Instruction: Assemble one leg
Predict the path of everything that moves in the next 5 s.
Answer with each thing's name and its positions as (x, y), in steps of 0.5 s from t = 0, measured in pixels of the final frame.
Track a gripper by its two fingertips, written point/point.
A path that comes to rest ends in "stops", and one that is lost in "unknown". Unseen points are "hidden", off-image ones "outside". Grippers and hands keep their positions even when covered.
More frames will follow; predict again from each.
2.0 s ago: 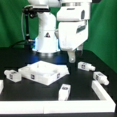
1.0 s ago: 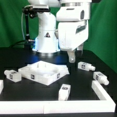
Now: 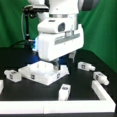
white table leg: (65, 92) (65, 92) (65, 92) (65, 92) (65, 92) (65, 92) (65, 92) (60, 90) (41, 81) (29, 86) (27, 88)
gripper: (59, 69)/(70, 63) (58, 70)/(70, 64) (56, 79)/(71, 74) (59, 81)/(77, 78) (58, 85)/(76, 83) (55, 91)/(73, 90) (60, 91)/(72, 91) (56, 89)/(64, 88) (34, 78)/(42, 77) (21, 86)/(28, 85) (22, 87)/(32, 86)

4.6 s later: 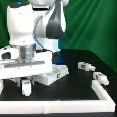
white table leg: (27, 87) (27, 88) (28, 88) stops
white square tabletop: (44, 72) (44, 72) (44, 72) (44, 72) (44, 72) (44, 72) (44, 72) (44, 72) (49, 72) (54, 72) (59, 71)
gripper: (22, 87)/(29, 86) (20, 88)/(34, 85) (24, 80)/(41, 77) (24, 72)/(41, 69) (27, 73)/(41, 70) (29, 74)/(42, 70) (29, 79)/(41, 74) (31, 79)/(40, 76) (35, 78)/(36, 77) (38, 76)/(39, 76) (42, 74)/(43, 74)

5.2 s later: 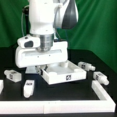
white square tabletop: (61, 71) (64, 78) (67, 83) (71, 90) (78, 92) (79, 92) stops
gripper: (42, 74)/(43, 74) (43, 79)/(44, 79) (44, 84)/(45, 84) (46, 91)/(47, 91) (54, 95)/(55, 95) (52, 94)/(56, 93) (39, 75)/(57, 73) (39, 79)/(54, 74) (28, 71)/(41, 66) (27, 73)/(39, 67) (15, 70)/(28, 64)

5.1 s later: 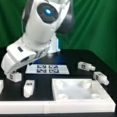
white table leg: (13, 76) (13, 76) (13, 76) (13, 76) (13, 76) (14, 75) (21, 71) (26, 68) (41, 63) (51, 63) (61, 67)
gripper: (17, 71)/(29, 65) (9, 77)/(21, 70) (8, 77)/(21, 70) (13, 75)/(26, 72) (8, 79)/(22, 75) (11, 78)/(21, 75) (20, 74)/(25, 72) (26, 68)/(32, 66) (42, 61)/(49, 60) (45, 60)/(52, 60) (65, 68)/(73, 67)

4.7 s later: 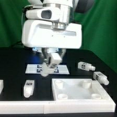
white table leg: (51, 64) (67, 68) (82, 73) (98, 77) (97, 79) (96, 81) (99, 83) (99, 85) (99, 85) (98, 85) (98, 85)
gripper: (46, 61)/(53, 61) (80, 66)/(88, 65) (79, 69)/(87, 69) (96, 74)/(104, 73) (92, 78)/(100, 77) (91, 79)/(99, 78) (98, 82)/(105, 80) (97, 84)/(104, 83) (96, 84)/(104, 83) (87, 83)/(105, 80) (88, 83)/(107, 79)

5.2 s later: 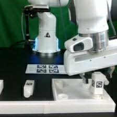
white square tabletop: (79, 92) (79, 92) (79, 92) (79, 92) (79, 92) (79, 92) (78, 91) (77, 91) (76, 91) (77, 91) (79, 92)
white table leg: (98, 85) (98, 85) (98, 85) (98, 85) (98, 85) (97, 86) (95, 86) (94, 86) (93, 86) (94, 86) (97, 86)
gripper: (88, 83)/(107, 78) (88, 81)/(108, 78) (90, 83)/(106, 81) (93, 82)/(102, 82) (96, 82)/(104, 84) (99, 82)/(105, 85) (81, 81)/(101, 82) (80, 84)/(100, 82) (83, 84)/(99, 83) (90, 83)/(99, 84) (100, 83)/(105, 86)

